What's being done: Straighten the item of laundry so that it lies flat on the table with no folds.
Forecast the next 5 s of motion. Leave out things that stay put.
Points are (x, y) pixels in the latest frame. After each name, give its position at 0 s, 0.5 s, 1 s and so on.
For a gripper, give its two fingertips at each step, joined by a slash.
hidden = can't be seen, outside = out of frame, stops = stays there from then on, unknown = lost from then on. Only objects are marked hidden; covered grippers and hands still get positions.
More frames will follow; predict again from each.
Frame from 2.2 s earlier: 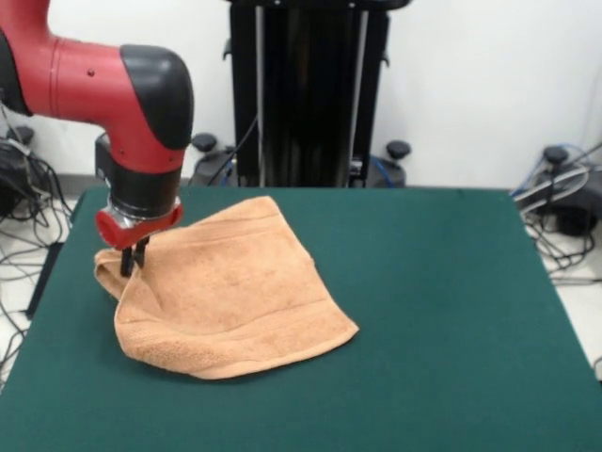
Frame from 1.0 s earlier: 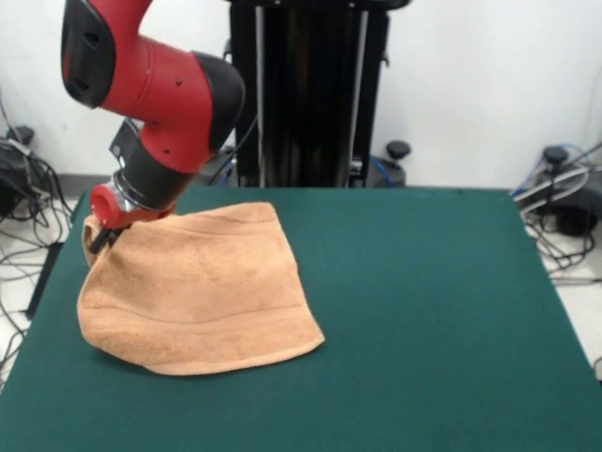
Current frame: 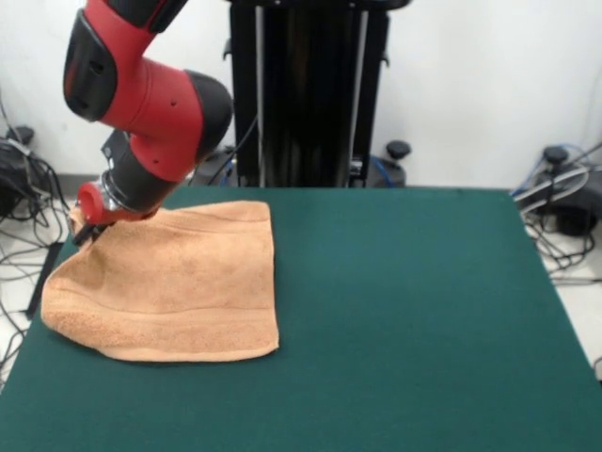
gripper: (86, 244)/(86, 244) (76, 252)/(76, 252) (73, 254)/(73, 254) (79, 258)/(79, 258) (80, 258)/(80, 258) (94, 257)/(69, 260) (95, 258)/(70, 261) (100, 262)/(75, 265) (106, 258)/(80, 260) (98, 246)/(69, 245) (128, 254)/(98, 253)

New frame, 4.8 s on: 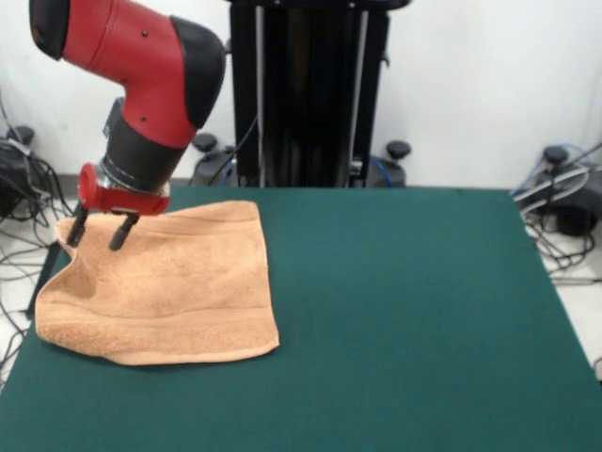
gripper: (112, 248)/(82, 247) (148, 259)/(118, 259) (185, 266)/(156, 266) (220, 266)/(191, 266) (246, 273)/(216, 273) (253, 282)/(222, 281) (267, 295)/(236, 294) (271, 306)/(241, 304) (274, 316)/(244, 314) (275, 316)/(247, 315) (278, 316)/(250, 314)

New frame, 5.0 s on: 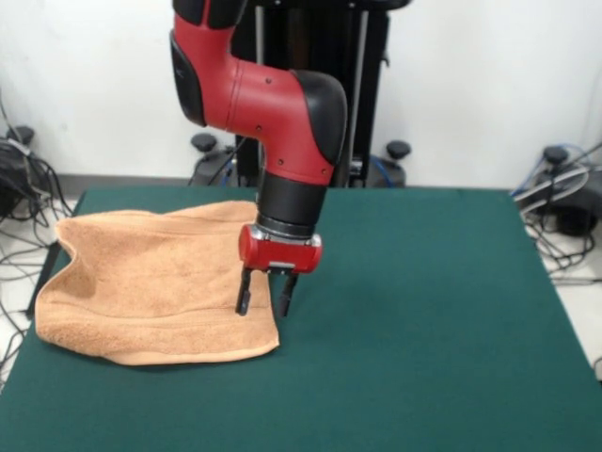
gripper: (283, 316)/(255, 315) (300, 321)/(272, 319) (308, 326)/(280, 324) (289, 322)/(262, 319) (287, 322)/(260, 319) (286, 335)/(260, 332) (286, 336)/(259, 333) stops

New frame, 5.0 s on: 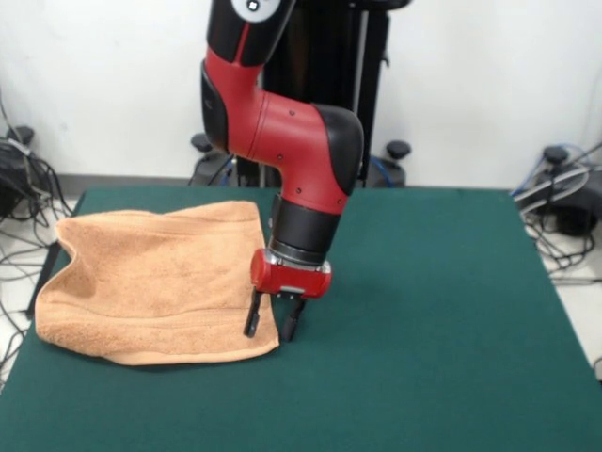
orange towel: (158, 285) (158, 285) (158, 285) (158, 285) (158, 285) (158, 285) (158, 285) (158, 285) (160, 287) (172, 297) (185, 307)
gripper: (285, 340)/(259, 337) (285, 340)/(258, 338) (285, 341)/(258, 339) (285, 341)/(258, 339) (285, 341)/(258, 339) (280, 343)/(266, 341) (274, 344)/(274, 344) (274, 344)/(274, 344) (277, 344)/(277, 344) (295, 347)/(295, 347) (319, 353)/(319, 353)

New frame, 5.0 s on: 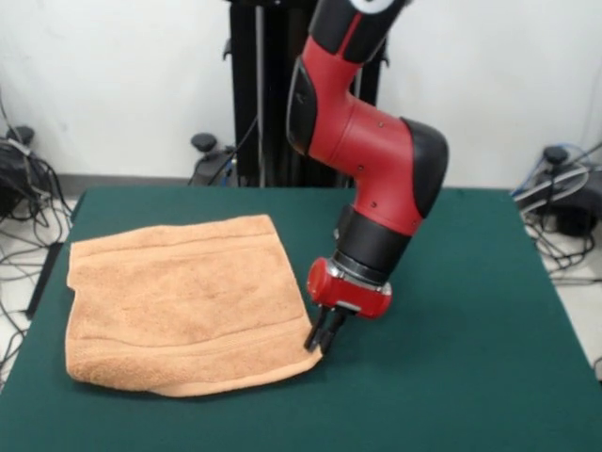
orange towel: (185, 307) (197, 311) (199, 312) (213, 318) (228, 323) (228, 323) (226, 321) (226, 320) (227, 321) stops
gripper: (319, 353)/(319, 353) (335, 353)/(335, 353) (342, 352)/(342, 352) (358, 348)/(358, 348) (378, 345)/(378, 345) (360, 342)/(360, 342) (354, 336)/(354, 336) (353, 333)/(353, 333) (357, 334)/(357, 334) (370, 337)/(370, 337) (377, 337)/(377, 337)

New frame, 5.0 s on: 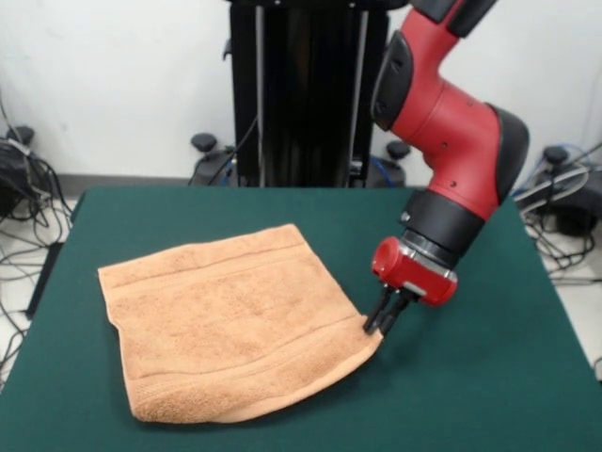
orange towel: (230, 324) (238, 324) (257, 324) (274, 325) (297, 326) (307, 326) (308, 327) (310, 327) (317, 325) (322, 324) (325, 323)
gripper: (377, 337)/(377, 337) (389, 336)/(389, 336) (404, 326)/(404, 326) (423, 317)/(423, 317) (453, 306)/(453, 306) (457, 304)/(457, 304) (458, 305)/(458, 305) (462, 306)/(462, 306) (469, 306)/(469, 306) (473, 307)/(473, 307) (476, 306)/(476, 306)

